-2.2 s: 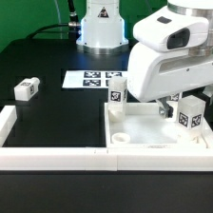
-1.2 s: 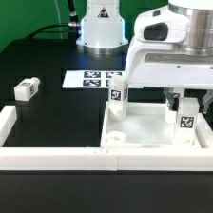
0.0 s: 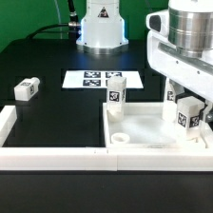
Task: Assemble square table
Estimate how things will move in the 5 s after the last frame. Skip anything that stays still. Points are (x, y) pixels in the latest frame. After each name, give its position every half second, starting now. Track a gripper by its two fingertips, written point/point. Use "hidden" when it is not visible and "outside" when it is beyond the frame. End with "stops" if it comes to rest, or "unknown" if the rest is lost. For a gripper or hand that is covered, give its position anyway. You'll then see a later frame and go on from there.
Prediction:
white table leg: (189, 119) (189, 119) (189, 119) (189, 119) (185, 120) (184, 121) (186, 121) (188, 121) (189, 121) stops
gripper: (185, 106)/(202, 116) (176, 106)/(211, 117) (171, 111)/(211, 113) (168, 116)/(205, 110) (173, 117)/(195, 111) (177, 115)/(192, 112) (178, 113)/(196, 114) (182, 112)/(199, 117) (187, 110)/(199, 118) (182, 107)/(206, 122) (175, 110)/outside

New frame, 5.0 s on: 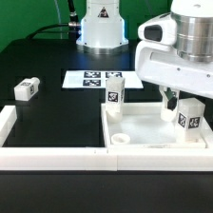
white table leg: (115, 96) (115, 96) (115, 96) (115, 96) (115, 96) (116, 97) (119, 96) stops
white table leg: (170, 95) (170, 95) (171, 95) (171, 95) (171, 95) (172, 96) (174, 96) stops
gripper: (175, 110)/outside (171, 115)/(211, 116) (171, 117)/(209, 113) (181, 116)/(198, 115) (180, 114)/(198, 117) (182, 114)/(197, 120) (186, 113)/(196, 121) (185, 110)/(198, 124) (176, 110)/(209, 124) (170, 116)/(210, 122) (167, 119)/(208, 119)

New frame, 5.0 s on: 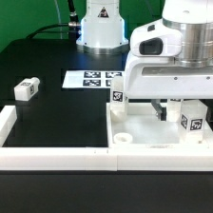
white table leg: (193, 122) (191, 122) (186, 123) (187, 123) (191, 123) (193, 124) (193, 124) (194, 124) (194, 124) (193, 124) (188, 124)
gripper: (167, 119)/(208, 119) (166, 122)/(204, 117) (176, 121)/(193, 118) (177, 119)/(195, 120) (184, 116)/(200, 121) (190, 115)/(202, 123) (192, 116)/(200, 125) (182, 113)/(210, 129) (175, 116)/outside (170, 120)/(211, 122) (176, 122)/(201, 121)

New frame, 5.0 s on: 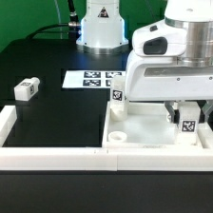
white square tabletop: (150, 127) (149, 126) (147, 125) (144, 124) stops
white table leg: (188, 124) (186, 124) (181, 123) (178, 121) stops
gripper: (176, 122)/(201, 121) (180, 121)/(198, 122) (171, 119)/(188, 123) (161, 115)/(188, 126) (154, 103)/(193, 112) (145, 93)/(183, 101) (141, 91)/(179, 98) (85, 68)/(121, 70) (86, 69)/(122, 71) (44, 69)/(77, 70) (45, 70)/(78, 71)

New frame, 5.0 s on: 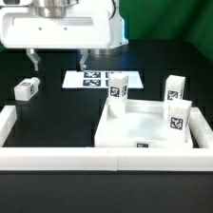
white table leg: (27, 89) (27, 89) (27, 89) (27, 89) (27, 89) (27, 89) (27, 89) (27, 89) (29, 86) (33, 78) (38, 71)
gripper: (45, 70)/(78, 71) (19, 72)/(49, 74) (14, 72)/(44, 74) (1, 72)/(29, 75) (1, 77)/(27, 78) (7, 77)/(33, 79) (7, 79)/(33, 81) (10, 87)/(36, 89) (14, 91)/(34, 93) (18, 91)/(30, 92) (28, 71)/(40, 72)

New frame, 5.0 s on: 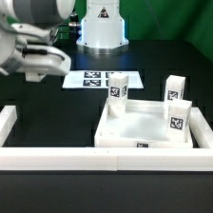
white table leg: (38, 71) (41, 64) (47, 65) (60, 68) (80, 76) (90, 80) (103, 84) (111, 91) (113, 99) (114, 107) (114, 111)
gripper: (28, 71)/(40, 72) (29, 64)/(42, 65) (41, 60)/(55, 61) (43, 62)/(57, 63) (62, 68)/(78, 70) (80, 69)/(95, 71) (103, 73)/(121, 74) (103, 75)/(121, 77) (107, 80)/(125, 81) (108, 90)/(126, 92) (109, 96)/(126, 98)

